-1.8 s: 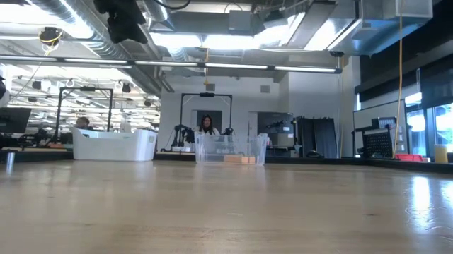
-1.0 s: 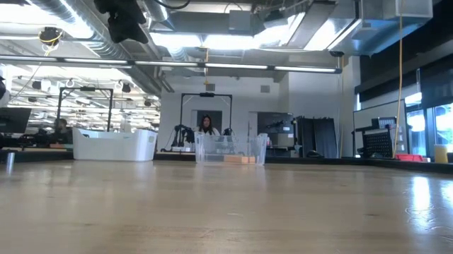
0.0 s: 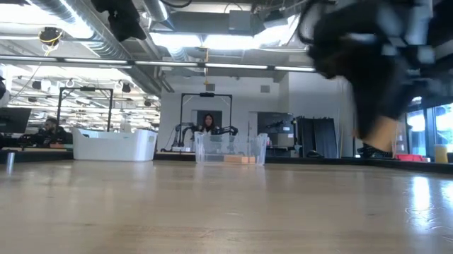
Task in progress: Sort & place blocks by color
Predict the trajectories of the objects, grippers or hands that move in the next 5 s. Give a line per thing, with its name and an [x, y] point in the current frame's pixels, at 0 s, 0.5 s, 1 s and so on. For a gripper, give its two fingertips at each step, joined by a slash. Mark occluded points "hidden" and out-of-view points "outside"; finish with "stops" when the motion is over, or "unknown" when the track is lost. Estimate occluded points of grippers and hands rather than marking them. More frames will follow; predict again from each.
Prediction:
orange wooden block: [380, 133] [257, 78] [246, 88] [246, 124] [247, 140] [244, 152] [248, 154] [251, 157] stops
robot's left gripper: [144, 36]/[138, 17] [145, 33]/[134, 16] [163, 40]/[157, 30] [176, 68]/[177, 61] [181, 74]/[183, 68] [171, 79]/[178, 77] [138, 94]/[149, 94] [136, 97]/[146, 96] [140, 72]/[140, 72] [102, 27]/[102, 26] outside
robot's right gripper: [370, 141]/[381, 146] [248, 82]/[257, 86] [238, 89]/[244, 92] [238, 125]/[243, 127] [241, 141]/[245, 143] [236, 137]/[245, 142] [221, 99]/[228, 107] [220, 54]/[222, 67] [237, 46]/[237, 47] [274, 6]/[274, 6] outside

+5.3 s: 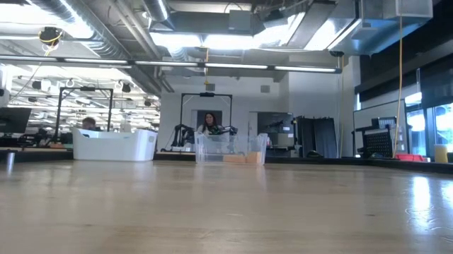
robot's left gripper: outside outside outside outside [112, 25]/[112, 25] [126, 78]/[126, 78] [127, 79]/[127, 79] [118, 66]/[118, 66] stops
robot's right gripper: outside [386, 14]/[386, 14] [387, 38]/[387, 38] [381, 23]/[381, 23] [350, 52]/[350, 52] [346, 74]/[346, 74] stops

